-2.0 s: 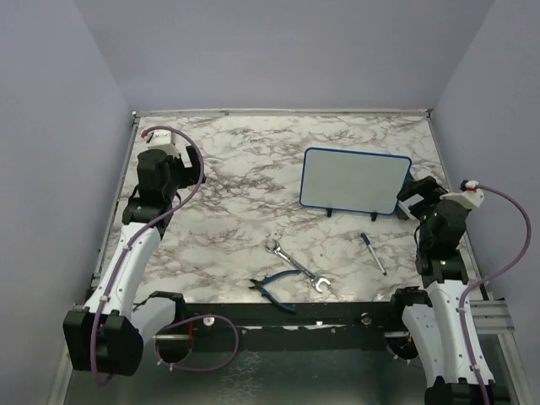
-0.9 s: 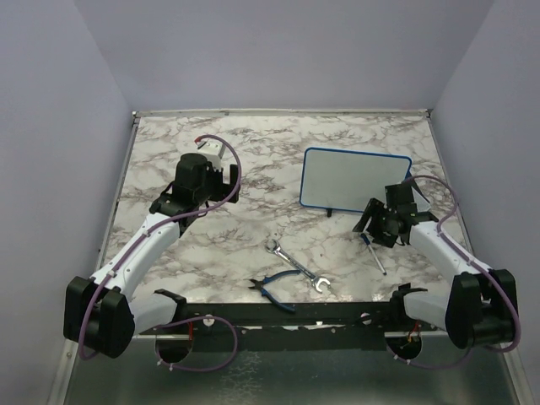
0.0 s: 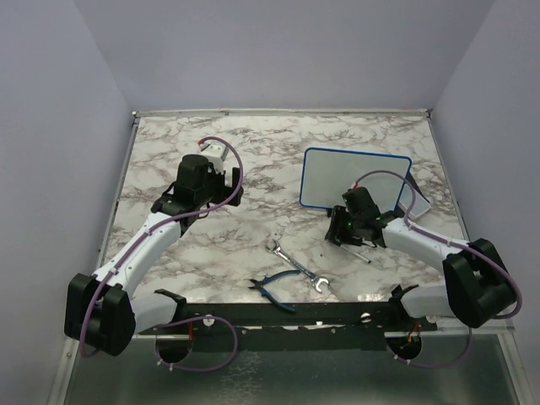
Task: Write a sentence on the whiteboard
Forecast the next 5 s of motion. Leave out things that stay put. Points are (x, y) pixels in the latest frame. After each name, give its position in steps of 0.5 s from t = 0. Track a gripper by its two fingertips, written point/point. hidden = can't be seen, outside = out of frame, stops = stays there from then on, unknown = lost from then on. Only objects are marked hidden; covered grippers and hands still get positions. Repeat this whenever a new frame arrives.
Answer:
white marker: (353, 252) (345, 253) (339, 254) (340, 251) (340, 248) (340, 245) (339, 242) (337, 235) (335, 228) (330, 218) (329, 222)
blue marker cap: (336, 243) (327, 246) (320, 248) (320, 248) (321, 247) hidden hidden hidden hidden hidden hidden
robot's left gripper: (216, 183)/(243, 190) (231, 189)/(256, 199) (242, 195)/(266, 208) (247, 198)/(270, 212) (257, 205)/(279, 222) (297, 232)/(315, 253) (317, 239)/(328, 254) (320, 241)/(323, 246) (316, 249)/(317, 249) (310, 227)/(311, 227) (304, 232)/(304, 232)
robot's right gripper: (326, 238)/(339, 241) (319, 233)/(344, 240) (333, 248)/(357, 263) (331, 246)/(352, 262) (337, 231)/(355, 246) (344, 215)/(362, 228) (361, 212)/(378, 225) (364, 213)/(381, 225) (364, 212)/(382, 224) (357, 185)/(373, 192) (332, 206)/(343, 208)

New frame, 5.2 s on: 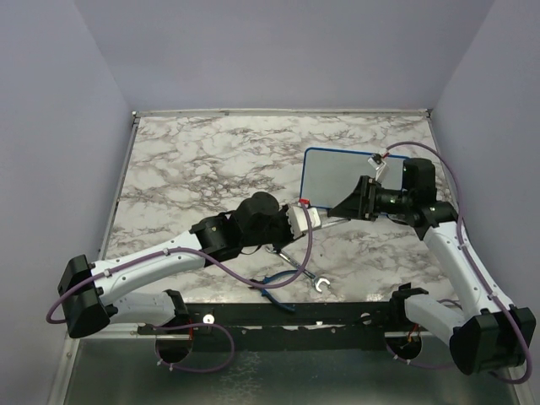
white marker: (329, 224) (328, 225) (328, 227) (328, 226) (327, 205) (328, 194) (328, 192) (328, 193) (327, 198) (330, 197) (336, 196)
blue marker cap: hidden hidden hidden hidden (306, 202) (305, 188) (303, 185) (304, 187) (288, 179) (264, 170) (260, 185)
robot's left gripper: (305, 233)/(305, 233) (306, 234)/(306, 234) (306, 236)/(306, 236) (298, 220)/(307, 247) (278, 180)/(297, 192) (295, 177)/(306, 181) (303, 180)/(305, 181) (303, 179)/(304, 179) (289, 176)/(289, 176) (257, 158)/(257, 158) (263, 185)/(264, 185)
robot's right gripper: (331, 212)/(337, 214) (327, 225)/(330, 226) (327, 228)/(328, 228) (327, 226)/(327, 226) (330, 204)/(330, 204) (329, 193)/(329, 192) (327, 191)/(327, 191) (330, 192)/(330, 192) (330, 196)/(331, 195) (337, 200)/(338, 199) (341, 197)/(342, 196)

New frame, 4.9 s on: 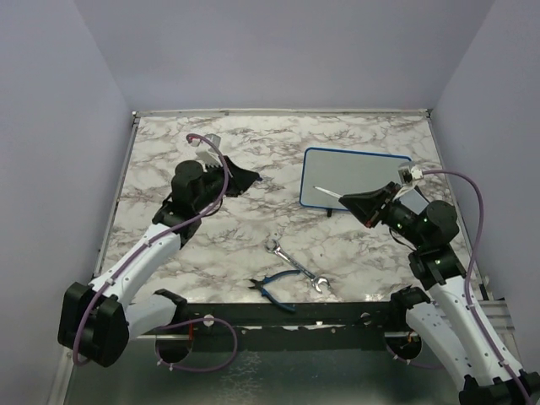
white marker: (336, 195) (337, 200) (337, 202) (337, 197) (337, 189) (336, 182) (334, 176) (332, 175) (332, 175) (332, 178) (332, 181)
blue marker cap: (256, 177) (271, 207) hidden hidden hidden (281, 206) stops
robot's left gripper: (256, 173)/(257, 173) (272, 204)/(273, 204) (273, 210)/(277, 211) (264, 207)/(283, 209) (278, 162)/(298, 168) (289, 166)/(303, 171) (298, 167)/(309, 171) (303, 168)/(308, 170) stops
robot's right gripper: (342, 197)/(342, 196) (340, 201)/(341, 200) (340, 203)/(340, 202) (342, 198)/(343, 198) (337, 190)/(338, 190) (336, 181)/(337, 181) (334, 175)/(335, 175) (331, 174)/(333, 174) (330, 172)/(332, 172) (331, 173)/(332, 172) (331, 181)/(332, 180)

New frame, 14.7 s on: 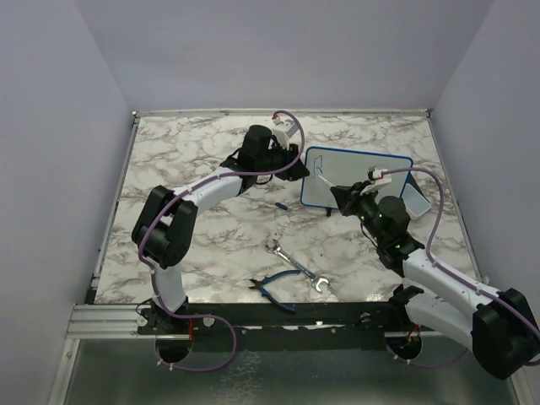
white marker: (336, 187) (343, 186) (343, 184) (343, 183) (343, 185) (343, 186) (343, 183) (343, 180) (344, 178) (348, 181) (348, 183)
robot's left gripper: (304, 170)/(309, 172) (295, 161)/(308, 167) stops
robot's right gripper: (334, 187)/(335, 187) (342, 185)/(343, 185) (342, 185)/(343, 185) (341, 180)/(342, 180) (341, 181)/(342, 181) (341, 187)/(342, 187) (341, 182)/(342, 181) (341, 179)/(342, 179) (343, 176)/(344, 176) (348, 179)/(349, 179) (349, 181)/(350, 181)

